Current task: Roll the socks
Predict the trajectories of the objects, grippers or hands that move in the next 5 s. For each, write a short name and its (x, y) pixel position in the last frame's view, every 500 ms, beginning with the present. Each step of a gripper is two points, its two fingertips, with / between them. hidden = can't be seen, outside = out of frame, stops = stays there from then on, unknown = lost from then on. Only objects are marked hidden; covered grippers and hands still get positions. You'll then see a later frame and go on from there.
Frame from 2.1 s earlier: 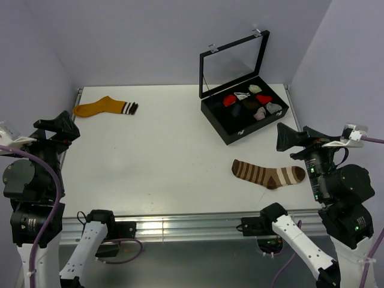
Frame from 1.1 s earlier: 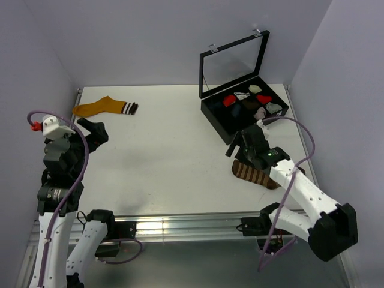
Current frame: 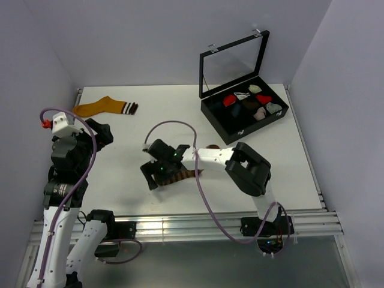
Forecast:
brown striped sock: (187, 169) (186, 171) (186, 171) (181, 159) (181, 157) (181, 157) (180, 157) (180, 156) (181, 153) (182, 151) (182, 150)
robot's left gripper: (86, 135)/(107, 125) (89, 135)/(110, 125) (94, 134)/(114, 124) (98, 135)/(118, 127) (100, 136)/(120, 128) (101, 136)/(121, 128) (102, 137)/(122, 128) (104, 137)/(124, 129) (107, 138)/(126, 130) (121, 152)/(138, 145) (143, 166)/(156, 160)
robot's right gripper: (152, 188)/(165, 179) (173, 167)/(187, 161) (197, 155)/(206, 154) (180, 140)/(190, 136) (176, 158)/(186, 150) (174, 189)/(182, 177) (172, 192)/(177, 179) (170, 186)/(173, 178) (168, 183)/(168, 183) (170, 175)/(170, 175) (171, 174)/(171, 174)

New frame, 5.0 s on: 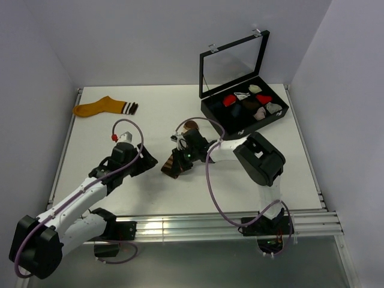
robot's left gripper: (144, 167)/(156, 161) (151, 176)/(160, 172) (157, 174)/(165, 171) (162, 170)/(166, 168) (165, 167)/(168, 166) (165, 166)/(168, 165) stops
robot's right gripper: (171, 174)/(171, 174) (172, 173)/(172, 173) (172, 174)/(172, 174) (173, 173)/(173, 173) (174, 171)/(180, 169) (175, 171)/(180, 167) (170, 173)/(175, 167) (172, 172)/(177, 168) (173, 172)/(178, 168) (179, 173)/(184, 169) (177, 171)/(182, 166)

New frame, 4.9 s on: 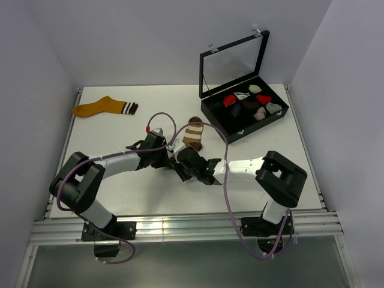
robot's left gripper: (167, 165)/(170, 164) (167, 165)/(170, 164) (166, 165)/(170, 164) (155, 166)/(165, 163) (156, 171)/(167, 164) (165, 170)/(172, 165) (170, 166)/(172, 165) (169, 165)/(170, 164) (169, 165)/(170, 165) (167, 164)/(169, 164) (151, 168)/(165, 161)
robot's right gripper: (178, 172)/(183, 167) (174, 173)/(179, 168) (177, 169)/(179, 167) (177, 169)/(177, 169) (180, 171)/(180, 171) (180, 171)/(180, 171) (180, 170)/(180, 171) (177, 168)/(182, 164) (173, 175)/(178, 170) (175, 169)/(175, 169) (173, 171)/(173, 171)

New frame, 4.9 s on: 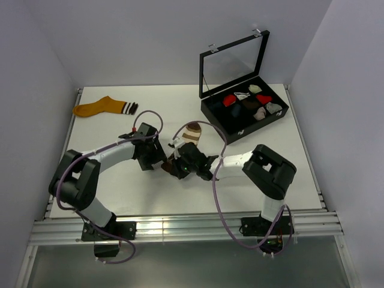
robot's left gripper: (153, 168)/(166, 162) (154, 168)/(165, 160) (162, 168)/(172, 162) (167, 165)/(171, 163) (168, 162)/(169, 161) (167, 162)/(168, 162) (167, 162)/(168, 162) (165, 162)/(168, 161) (150, 163)/(162, 155) (157, 168)/(168, 161) (163, 170)/(170, 165)
robot's right gripper: (172, 172)/(172, 172) (177, 170)/(177, 170) (178, 169)/(178, 169) (178, 169)/(178, 169) (176, 163)/(181, 162) (170, 170)/(175, 165) (171, 170)/(176, 165) (173, 168)/(173, 168) (171, 172)/(171, 172) (177, 172)/(177, 172) (176, 172)/(176, 172)

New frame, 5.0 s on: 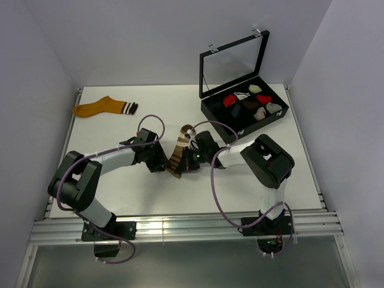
robot's left gripper: (163, 169)/(170, 165) (167, 166)/(171, 164) (166, 166)/(171, 164) (166, 166)/(171, 164) (159, 164)/(173, 159) (151, 165)/(164, 156) (159, 171)/(171, 164) (163, 170)/(171, 165) (168, 166)/(173, 164) (167, 166)/(173, 163) (165, 165)/(174, 161)
robot's right gripper: (176, 172)/(176, 172) (178, 167)/(184, 165) (170, 172)/(176, 166) (171, 173)/(175, 168) (172, 169)/(172, 169) (172, 171)/(172, 171) (175, 171)/(175, 171) (176, 170)/(176, 170) (177, 167)/(180, 166) (172, 171)/(178, 166) (177, 167)/(177, 167)

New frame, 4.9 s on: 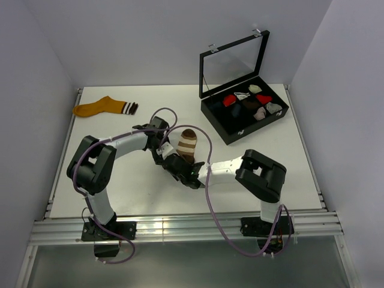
brown striped sock: (183, 153) (181, 154) (180, 155) (179, 155) (180, 155) (180, 156) (180, 156) (177, 159) (175, 162) (175, 163) hidden
robot's left gripper: (167, 165)/(174, 162) (153, 159)/(167, 153) (154, 170)/(165, 163) (162, 170)/(169, 166) (166, 167)/(170, 165) (166, 167)/(170, 165) (164, 166)/(172, 163) (150, 158)/(164, 151) (154, 170)/(165, 163) (162, 169)/(167, 165) (165, 165)/(170, 163)
robot's right gripper: (176, 169)/(179, 166) (172, 169)/(172, 169) (169, 171)/(169, 171) (169, 172)/(171, 172) (172, 164)/(178, 160) (169, 176)/(174, 171) (172, 170)/(172, 170) (171, 170)/(171, 170) (170, 172)/(170, 172) (171, 171)/(172, 170) (169, 165)/(175, 160)

